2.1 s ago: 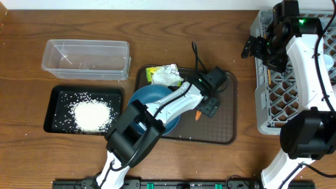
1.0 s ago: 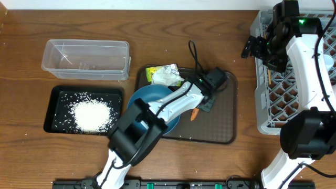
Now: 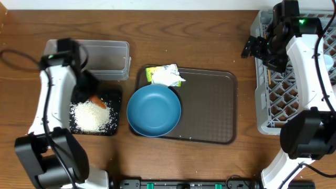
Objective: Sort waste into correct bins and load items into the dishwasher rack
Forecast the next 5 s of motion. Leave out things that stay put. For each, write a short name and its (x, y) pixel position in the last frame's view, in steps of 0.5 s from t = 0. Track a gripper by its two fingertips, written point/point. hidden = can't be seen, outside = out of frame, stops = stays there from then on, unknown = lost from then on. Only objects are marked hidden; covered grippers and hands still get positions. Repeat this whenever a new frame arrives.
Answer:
orange carrot: (92, 98) (85, 114) (86, 116) stops
crumpled white napkin: (166, 77) (166, 77) (166, 77) (166, 77) (166, 77) (166, 77) (166, 77) (167, 78) (169, 79) (173, 66) (149, 48)
yellow-green foil wrapper: (163, 74) (163, 74) (163, 74) (163, 74) (163, 74) (163, 74) (163, 74) (163, 74) (167, 76) (170, 76) (171, 77)
robot's left gripper: (87, 99)/(91, 95) (80, 118)/(83, 113) (78, 119)/(84, 109) (84, 99)/(99, 84) (129, 82)/(154, 81) (153, 62)/(174, 63) (161, 73)/(181, 77) (162, 74)/(172, 76) (167, 75)/(167, 75) (175, 59)/(176, 59) (143, 36)/(143, 36)

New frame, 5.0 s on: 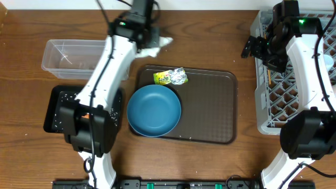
crumpled white napkin: (152, 47) (107, 56) (94, 62) (92, 66) stops
yellow-green foil wrapper: (171, 77) (171, 77) (171, 77) (171, 77) hidden hidden hidden hidden (107, 62) stops
robot's left gripper: (146, 38)/(146, 38) (93, 43)/(113, 34) (126, 55)/(146, 49) (167, 74)/(187, 81) (176, 78)/(193, 91) (179, 79)/(183, 82) (180, 72)/(180, 72) (124, 36)/(124, 36) (92, 52)/(111, 45) (71, 48)/(94, 33) (20, 97)/(33, 68)

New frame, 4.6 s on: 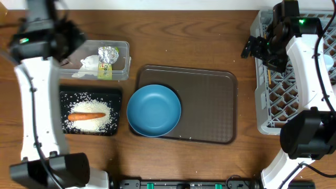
blue plate: (154, 110) (154, 110) (154, 110) (154, 110) (154, 110) (157, 109) (173, 102) (188, 98) stops
robot's left gripper: (51, 59)/(72, 39) (16, 100)/(28, 71) (15, 101)/(25, 72) stops
robot's right gripper: (243, 56)/(267, 67) (243, 56)/(267, 67) (227, 53)/(248, 66) (159, 89)/(183, 79) (164, 101)/(187, 93) (175, 101)/(192, 97) (197, 97)/(217, 94) (205, 74)/(229, 74) (154, 100)/(172, 89) (158, 110)/(170, 102) (161, 110)/(169, 105)

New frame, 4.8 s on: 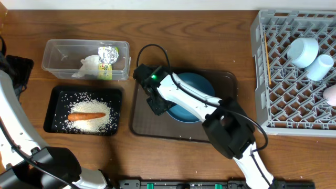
blue plate: (188, 98) (191, 92) (194, 86) (228, 56) (283, 21) (321, 11) (334, 19) (335, 26) (335, 27) (335, 32) hidden
robot's right gripper: (161, 111)/(169, 105) (163, 108)/(166, 106) (168, 102)/(168, 102) (209, 50)/(209, 50) (282, 15)/(282, 15) outside outside outside outside outside outside

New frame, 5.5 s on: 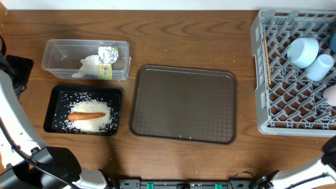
blue plate: (335, 42) (331, 13) (331, 13) (327, 12) (324, 12) hidden hidden hidden hidden hidden hidden
robot's right gripper: outside outside outside (308, 11)/outside (318, 22)/outside (325, 27)/(327, 27) (324, 20)/(335, 23) outside outside outside outside

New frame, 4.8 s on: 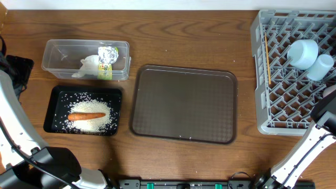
blue plate: hidden hidden (334, 17) (331, 19) (333, 24) (335, 31) (329, 23) (324, 19) (329, 27) (331, 36) (333, 44)
robot's right gripper: outside outside outside (330, 1)/(330, 1) outside outside outside outside outside outside outside

